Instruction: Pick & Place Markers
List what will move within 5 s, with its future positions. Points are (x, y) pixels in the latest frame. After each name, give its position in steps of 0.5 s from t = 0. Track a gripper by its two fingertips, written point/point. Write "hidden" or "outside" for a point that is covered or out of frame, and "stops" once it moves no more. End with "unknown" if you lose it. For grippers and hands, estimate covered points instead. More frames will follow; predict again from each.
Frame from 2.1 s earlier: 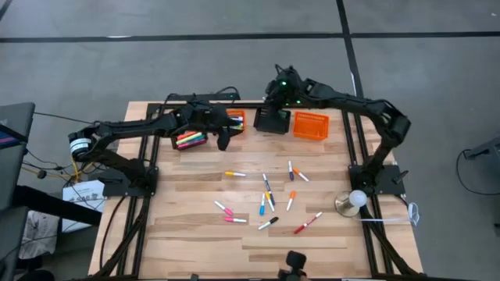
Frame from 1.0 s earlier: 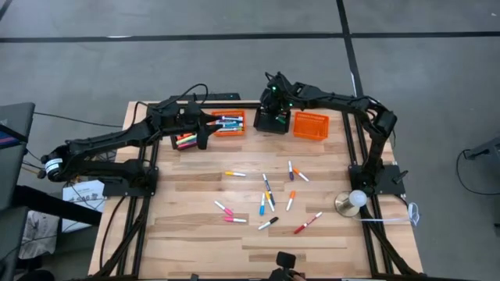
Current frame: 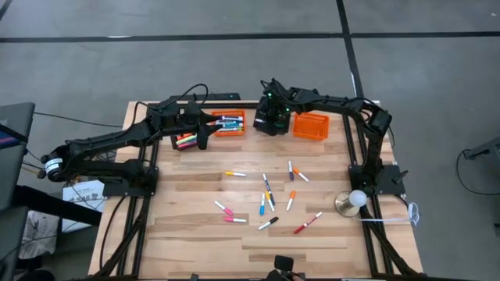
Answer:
robot's left gripper: (220, 119)/(223, 126) (220, 119)/(223, 126) (220, 119)/(223, 126) (220, 119)/(223, 126) (220, 122)/(222, 129) (220, 125)/(223, 132) stops
robot's right gripper: (262, 120)/(263, 118) (259, 113)/(260, 112) (261, 105)/(260, 103) (268, 128)/(268, 125) (288, 155)/(288, 153) (282, 168)/(282, 166) (268, 183)/(268, 180) (262, 183)/(265, 177) stops

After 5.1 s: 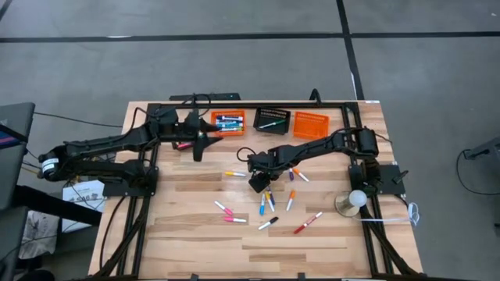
dark blue marker: (269, 189) (273, 187) (274, 184) (275, 176) (273, 169) (272, 167) (272, 164) (271, 155) (270, 134) (270, 119) (270, 113)
robot's right gripper: (264, 182)/(268, 179) (267, 179)/(269, 178) (268, 177)/(269, 176) (265, 169)/(265, 169) (264, 164)/(264, 164) (258, 164)/(258, 164) (259, 158)/(259, 158) (259, 155)/(259, 155) (259, 126)/(259, 126) (261, 107)/(261, 107) (263, 111)/(263, 111)

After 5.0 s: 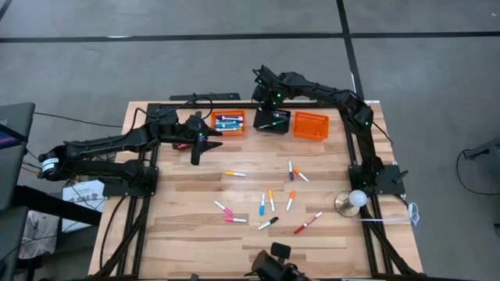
dark blue marker: (270, 113) (270, 118) (271, 120) (271, 122) (271, 124) stops
robot's right gripper: (263, 111)/(263, 111) (262, 116)/(262, 115) (264, 118)/(264, 118) (263, 119)/(263, 117) (262, 118)/(263, 116) (262, 127)/(262, 124) (275, 171)/(275, 168) (297, 201)/(296, 198) (315, 223)/(313, 220) stops

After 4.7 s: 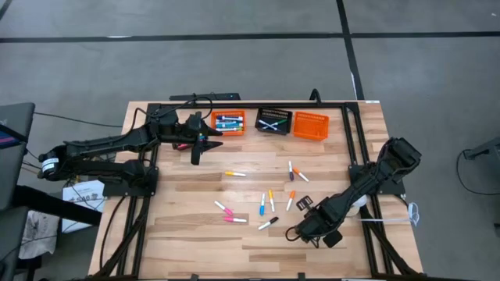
red marker: hidden hidden (308, 222) (308, 222) (307, 222) hidden hidden hidden (267, 192) (255, 174) (259, 134)
robot's left gripper: (223, 135)/(223, 143) (223, 135)/(223, 143) (223, 135)/(223, 143) (223, 135)/(223, 143) (223, 135)/(223, 143) (223, 135)/(223, 143) (220, 153)/(219, 161) stops
robot's right gripper: (314, 227)/(312, 224) (312, 225)/(309, 222) (310, 225)/(307, 221) (310, 224)/(306, 220) (306, 220)/(305, 220) (304, 218)/(304, 218) (307, 221)/(306, 220) (291, 218)/(291, 218) (274, 198)/(273, 198) (256, 177)/(256, 177) (257, 135)/(257, 135)

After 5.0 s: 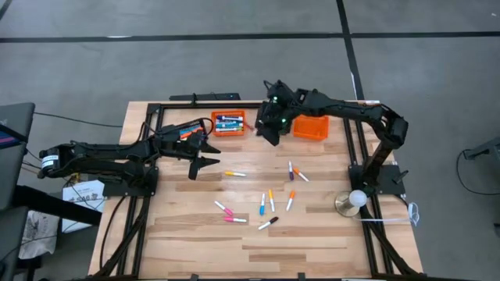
red marker: (259, 134) (277, 105) (276, 112) (274, 118) (274, 120) stops
robot's right gripper: (257, 135)/(257, 135) (275, 105)/(275, 104) (274, 115)/(275, 114) (272, 121)/(272, 121) (272, 123)/(273, 120) (271, 118)/(272, 113) (284, 141)/(283, 136) (298, 166)/(298, 161) (301, 174)/(303, 169) stops

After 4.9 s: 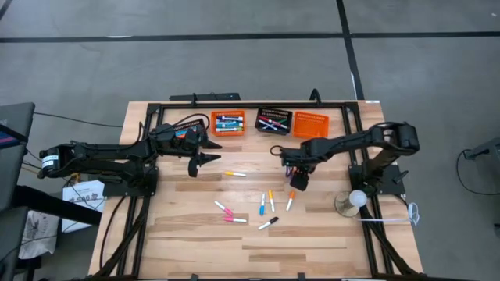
orange-capped white marker: (301, 175) (301, 175) (301, 175) hidden hidden hidden (305, 144) (305, 136) (305, 128) hidden hidden
robot's right gripper: (299, 177)/(303, 169) (297, 176)/(300, 168) (298, 174)/(301, 169) (299, 173)/(300, 172) (301, 172)/(301, 171) (299, 163)/(300, 162) (303, 145)/(303, 144) (305, 137)/(305, 136) (301, 124)/(301, 123) (306, 123)/(307, 122) (311, 123)/(312, 122)

